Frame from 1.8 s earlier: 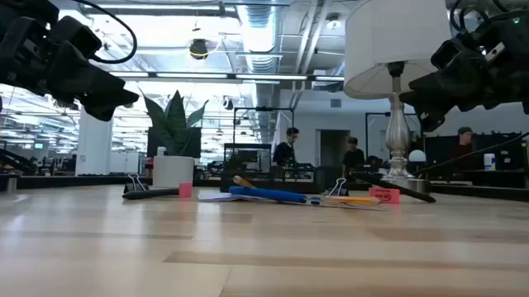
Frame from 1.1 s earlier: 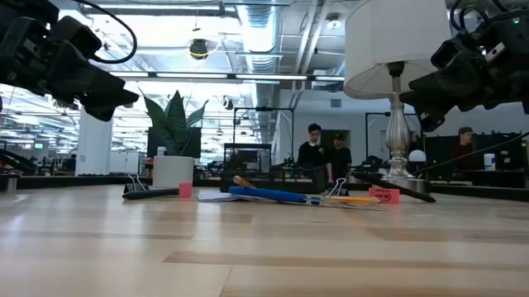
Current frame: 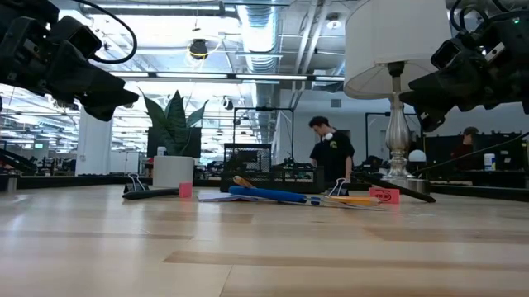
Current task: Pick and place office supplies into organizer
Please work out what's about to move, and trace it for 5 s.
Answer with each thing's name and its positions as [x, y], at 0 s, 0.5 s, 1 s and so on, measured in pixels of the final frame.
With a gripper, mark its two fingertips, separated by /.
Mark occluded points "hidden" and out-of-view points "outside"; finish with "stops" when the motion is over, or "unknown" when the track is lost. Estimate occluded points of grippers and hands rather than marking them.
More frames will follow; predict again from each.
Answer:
robot's right gripper: [408, 87]/[400, 98] [408, 88]/[400, 98] [406, 89]/[398, 98] [402, 90]/[395, 100] [403, 110]/[389, 116] [374, 109]/[364, 113] [377, 123]/[364, 125] [373, 141]/[361, 139] [369, 159]/[355, 154] [374, 164]/[358, 159] [374, 163]/[358, 159]

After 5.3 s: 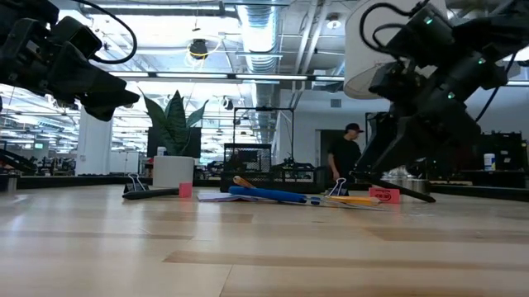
black pen: [393, 187] [393, 187] [393, 187] [393, 187] [393, 187] [395, 187] [399, 187] [389, 175] [349, 135] [302, 81] [274, 69]
robot's right gripper: [373, 174]/[358, 169] [366, 183]/[349, 176] [367, 185]/[351, 179] [369, 191]/[353, 184] [367, 190]/[353, 184] [363, 188]/[357, 186] [361, 187]/[358, 186] [357, 180]/[354, 179] [313, 132]/[312, 131] [266, 59]/[267, 59] [262, 31]/[264, 32]

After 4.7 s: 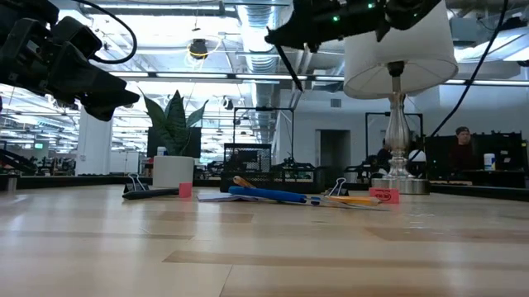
black pen: [285, 59] [266, 76] [248, 92] [237, 104] [240, 107] [241, 110] [242, 111] [245, 123] [246, 151] [246, 167] [246, 167]
robot's right gripper: [264, 38]/[265, 39] [250, 44]/[251, 45] [226, 71]/[228, 71] [223, 88]/[225, 88] [225, 89]/[227, 90] [225, 92]/[227, 92] [226, 94]/[228, 94] [226, 98]/[228, 98] [226, 97]/[229, 99] [225, 97]/[228, 98] [240, 79]/[242, 81]

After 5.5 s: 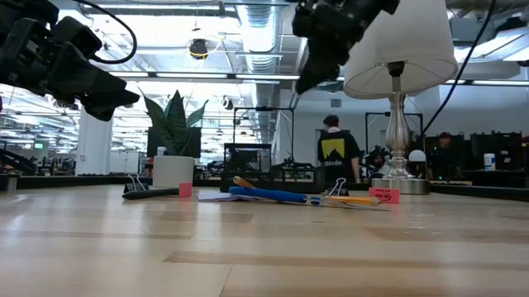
robot's left gripper: [138, 99]/[127, 88] [138, 99]/[127, 88] [138, 99]/[127, 88] [138, 99]/[127, 88] [138, 100]/[127, 87] [143, 90]/[133, 76] [147, 94]/[143, 83] [145, 99]/[150, 90] [146, 97]/[156, 85] [145, 105]/[159, 98] [166, 104]/[171, 89]
robot's right gripper: [299, 92]/[299, 95] [318, 95]/[321, 95] [334, 43]/[341, 44] [323, 66]/[331, 69] [316, 66]/[324, 71] [330, 69]/[337, 69] [336, 86]/[342, 82] [351, 88]/[356, 84] [348, 82]/[352, 77] [350, 68]/[355, 63] [363, 28]/[368, 24]

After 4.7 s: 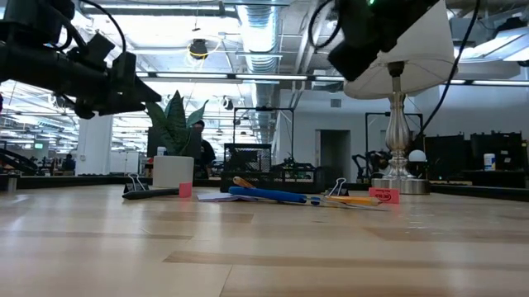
robot's left gripper: [147, 107]/[162, 100] [171, 103]/[175, 87] [174, 113]/[188, 106] [171, 137]/[190, 130] [176, 126]/[194, 117] [162, 122]/[181, 105] [125, 116]/[143, 101] [126, 154]/[148, 145] [107, 176]/[134, 178] [86, 204]/[117, 204] [94, 204]/[123, 208]
robot's right gripper: [353, 59]/[358, 54] [371, 16]/[375, 12] [378, 4]/outside [377, 3]/outside [375, 11]/[378, 6] [375, 10]/[378, 5] [378, 13]/[381, 9] [382, 12]/[385, 8] [394, 2]/outside [403, 0]/outside [404, 2]/outside

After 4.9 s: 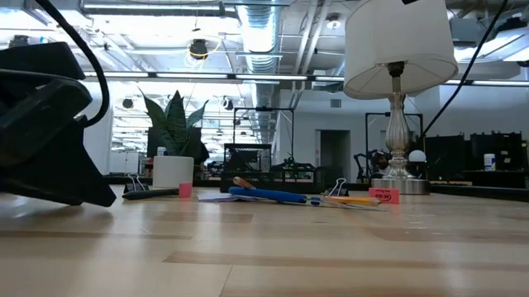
robot's left gripper: [90, 206]/[119, 209] [103, 200]/[131, 205] [99, 202]/[126, 209] [96, 201]/[124, 209] [94, 193]/[123, 203] [106, 195]/[134, 205] [112, 194]/[140, 202] [118, 192]/[146, 200] [117, 192]/[145, 201] [123, 194]/[151, 202] [125, 195]/[153, 203]
robot's right gripper: [404, 2]/outside [404, 2]/outside [408, 8]/[409, 5] [411, 11]/[410, 7] stops

